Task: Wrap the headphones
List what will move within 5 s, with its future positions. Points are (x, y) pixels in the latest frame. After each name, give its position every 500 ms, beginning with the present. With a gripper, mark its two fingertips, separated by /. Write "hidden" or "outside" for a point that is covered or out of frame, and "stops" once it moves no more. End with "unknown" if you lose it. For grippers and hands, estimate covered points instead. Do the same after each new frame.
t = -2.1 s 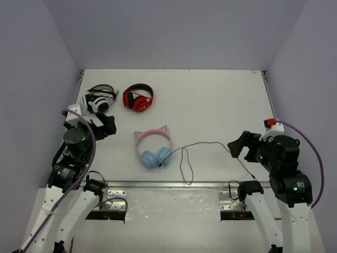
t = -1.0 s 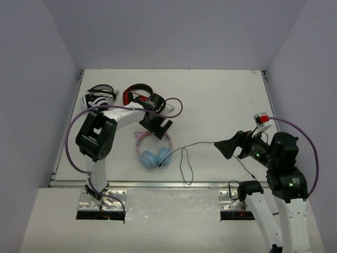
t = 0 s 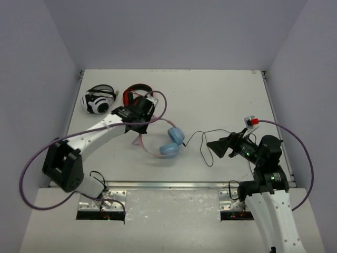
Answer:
pink and blue cat-ear headphones: (160, 138) (146, 111) (141, 105) (148, 121) (175, 148) (181, 153) (179, 145) (179, 131) (165, 74) (148, 34) (150, 57)
black headphone cable: (217, 148) (204, 127) (206, 126) (219, 129) (211, 144) (210, 148) (208, 147) (200, 141) (179, 104) (163, 83) (160, 98)
robot's left gripper: (141, 130)/(142, 130) (119, 109)/(120, 109) (113, 104)/(114, 104) (121, 114)/(122, 114) (161, 134)/(162, 135) (167, 137)/(167, 137) (160, 128)/(161, 129) (161, 110)/(162, 111) (134, 71)/(135, 71) (119, 44)/(120, 43) (113, 56)/(114, 55)
robot's right gripper: (208, 143)/(218, 139) (196, 136)/(207, 131) (186, 123)/(186, 123) (213, 111)/(213, 111) (189, 107)/(189, 107) (186, 116)/(186, 116) (177, 116)/(177, 116) (164, 112)/(165, 109) (160, 124)/(160, 124) (159, 142)/(159, 142) (159, 150)/(159, 150)

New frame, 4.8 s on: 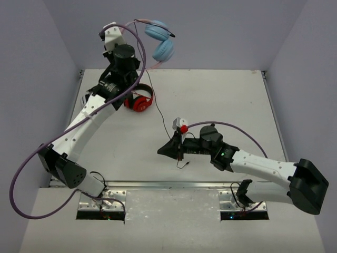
pink and blue cat-ear headphones: (148, 44) (153, 86) (169, 115) (177, 133) (174, 129) (166, 93) (166, 58) (164, 67) (169, 114) (174, 136) (174, 136)
black headphone cable: (157, 91) (164, 113) (177, 120) (182, 122) (180, 116) (170, 93) (167, 68) (163, 76) (167, 116) (174, 134) (174, 133)
robot's left gripper: (116, 51)/(117, 51) (128, 85)/(129, 85) (147, 109)/(148, 109) (156, 121)/(156, 121) (151, 116)/(152, 116) (136, 89)/(137, 89) (132, 61)/(133, 61) (131, 64)/(132, 64) (143, 119)/(143, 119) (155, 127)/(156, 127) (154, 127)/(155, 128)
robot's right gripper: (157, 151)/(157, 151) (162, 131)/(162, 131) (173, 104)/(173, 104) (191, 85)/(191, 85) (195, 86)/(195, 86) (178, 113)/(178, 113) (162, 127)/(162, 127) (155, 135)/(155, 135) (169, 139)/(169, 139) (185, 122)/(185, 122) (187, 111)/(187, 111)

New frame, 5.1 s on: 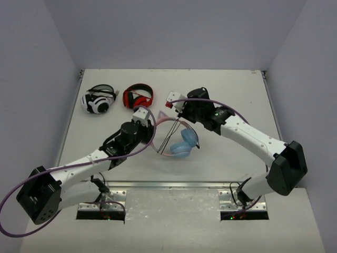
pink and blue cat-ear headphones: (174, 137) (173, 132) (176, 130) (180, 128) (178, 114) (166, 112) (163, 131) (167, 137) (168, 138) (167, 134) (168, 134)
black headphone cable: (174, 133) (174, 130) (176, 128) (180, 124) (178, 110) (168, 109) (166, 129) (171, 135) stops
robot's left gripper: (154, 127)/(155, 127) (152, 123)/(153, 124) (155, 121)/(156, 121) (161, 115)/(162, 116) (163, 100)/(164, 100) (155, 94)/(156, 94) (160, 113)/(161, 114) (167, 118)/(167, 119) (168, 117)/(168, 118) (168, 114)/(168, 114) (162, 104)/(165, 108)
robot's right gripper: (187, 111)/(187, 111) (188, 112)/(189, 111) (187, 111)/(188, 109) (190, 112)/(194, 107) (193, 113)/(204, 109) (211, 104)/(226, 107) (188, 106)/(200, 104) (180, 119)/(186, 116) (182, 124)/(185, 123) (180, 125)/(183, 125) (182, 127)/(183, 126)

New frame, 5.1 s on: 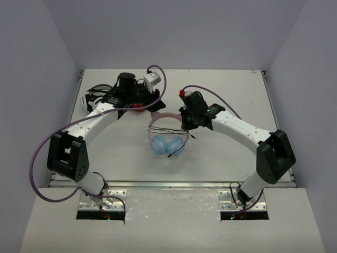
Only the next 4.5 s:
pink and blue cat-ear headphones: (168, 134) (160, 133) (123, 133) (112, 132) (104, 132) (99, 137) (98, 140) stops
black headphone cable: (171, 134) (163, 132) (127, 133) (115, 133) (108, 134) (103, 138) stops
robot's left gripper: (161, 101)/(164, 105) (108, 80)/(128, 75) (74, 119)/(92, 105) (79, 125)/(98, 114) (79, 125)/(98, 113) (81, 125)/(100, 114) (81, 124)/(101, 113) (81, 124)/(100, 113) (80, 124)/(100, 115) (63, 122)/(87, 115)
robot's right gripper: (183, 127)/(184, 127) (177, 128)/(178, 128) (142, 127)/(143, 127) (129, 128)/(129, 128) (117, 126)/(118, 126) (112, 130)/(113, 130) (109, 131)/(113, 130) (105, 126)/(118, 126) (150, 113)/(169, 105) (241, 132)/(265, 128)

